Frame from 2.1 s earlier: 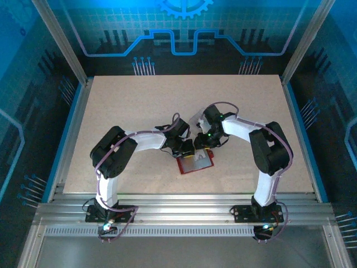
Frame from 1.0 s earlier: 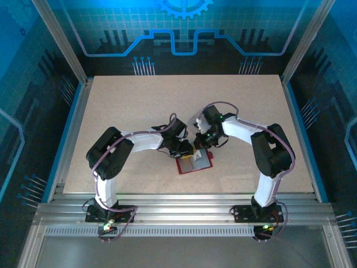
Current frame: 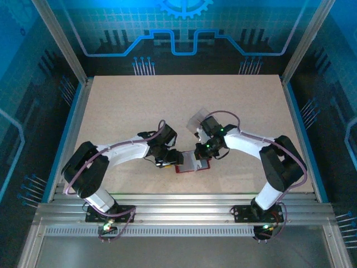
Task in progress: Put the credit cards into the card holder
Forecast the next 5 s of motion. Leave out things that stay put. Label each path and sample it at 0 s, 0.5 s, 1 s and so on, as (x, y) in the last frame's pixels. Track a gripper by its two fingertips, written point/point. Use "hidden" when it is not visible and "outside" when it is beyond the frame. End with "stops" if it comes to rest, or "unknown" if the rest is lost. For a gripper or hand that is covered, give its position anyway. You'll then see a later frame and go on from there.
white credit card: (196, 160) (195, 158) (194, 156) (192, 155) (190, 154) (190, 154) (191, 156) (192, 159) (190, 160) stops
robot's right gripper: (197, 158)/(197, 158) (196, 152)/(196, 152) (197, 149)/(198, 149) (192, 151)/(192, 151) (192, 151)/(192, 152) (192, 152)/(192, 152) (191, 152)/(191, 153) (194, 157)/(195, 157) (192, 157)/(193, 157) (191, 158)/(192, 158) (190, 159)/(191, 160)

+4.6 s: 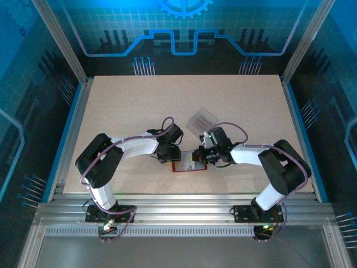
white credit card: (190, 161) (188, 160) (186, 160) (186, 160) (186, 162) (185, 163) (184, 164) (183, 164) stops
robot's right gripper: (191, 159)/(192, 159) (189, 159)/(190, 159) (188, 157)/(188, 158) (188, 158)/(188, 158) (187, 161)/(190, 161) (188, 163)/(191, 163) (185, 163)/(188, 163) (182, 159)/(187, 160) (184, 161)/(190, 161) (183, 163)/(187, 163) (181, 166)/(186, 166)

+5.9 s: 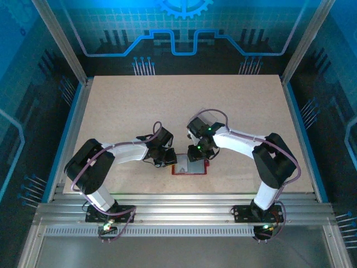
robot's left gripper: (173, 164)/(175, 163) (173, 164)/(175, 164) (174, 166)/(176, 165) (175, 167)/(177, 167) (171, 167)/(176, 166) (161, 166)/(167, 163) (160, 166)/(169, 162) (167, 166)/(176, 163) stops
robot's right gripper: (192, 160)/(198, 158) (195, 161)/(201, 159) (197, 159)/(197, 159) (188, 157)/(192, 156) (179, 159)/(185, 158) (169, 156)/(177, 156) (187, 133)/(192, 132) (196, 124)/(200, 122) (197, 122)/(201, 119) stops

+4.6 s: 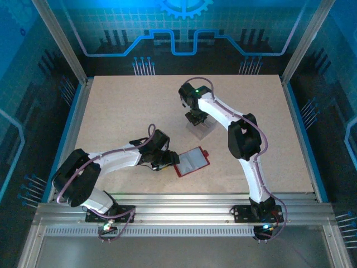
red credit card: (201, 123) (201, 123) (200, 119) (200, 131) (201, 143) (199, 148) (197, 149) (194, 150) (192, 152) (191, 153) (191, 156)
robot's left gripper: (168, 167)/(177, 163) (168, 166)/(178, 162) (168, 166)/(178, 163) (174, 167)/(183, 165) (173, 166)/(180, 164) (168, 159)/(176, 157) (177, 163)/(184, 161) stops
robot's right gripper: (198, 122)/(200, 121) (199, 120)/(200, 120) (197, 115)/(198, 115) (203, 119)/(204, 119) (206, 138)/(206, 138) (199, 149)/(199, 148) (200, 145)/(200, 145) (197, 149)/(198, 149) (195, 150)/(195, 150) (195, 152)/(195, 152) (195, 155)/(195, 155)

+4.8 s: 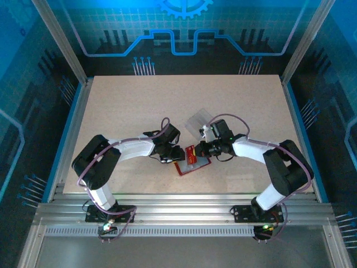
red credit card: (191, 155) (192, 158) (190, 160) (188, 162) (186, 164) (185, 165) stops
robot's left gripper: (177, 161)/(182, 160) (177, 161)/(182, 159) (177, 161)/(182, 160) (175, 159)/(180, 158) (174, 163)/(175, 163) (174, 164)/(175, 164) (175, 162)/(175, 162) (176, 158)/(176, 158) (177, 158)/(177, 158) (177, 165)/(178, 165) (178, 165)/(178, 165)
robot's right gripper: (194, 153)/(195, 153) (195, 156)/(195, 156) (192, 157)/(192, 157) (188, 159)/(189, 159) (190, 161)/(191, 161) (188, 164)/(188, 164) (187, 164)/(188, 164) (187, 163)/(191, 164) (189, 154)/(196, 154) (198, 161)/(203, 159) (196, 162)/(201, 159)

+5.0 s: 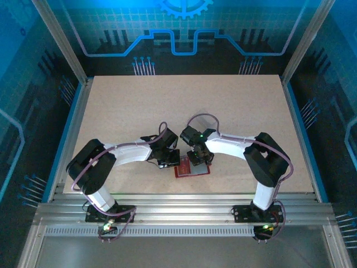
robot's left gripper: (178, 165)/(178, 165) (178, 165)/(178, 165) (178, 165)/(178, 165) (178, 165)/(178, 165) (178, 165)/(178, 165) (178, 165)/(179, 165) (179, 165)/(179, 165) (178, 166)/(178, 166) (170, 167)/(173, 166) (162, 163)/(170, 161) (168, 166)/(177, 164)
robot's right gripper: (196, 162)/(201, 159) (196, 162)/(199, 160) (196, 155)/(200, 153) (198, 158)/(203, 156) (198, 158)/(201, 157) (198, 158)/(198, 157) (190, 157)/(192, 156) (181, 158)/(186, 157) (175, 158)/(182, 157) (176, 135)/(182, 134) (206, 125)/(212, 122)

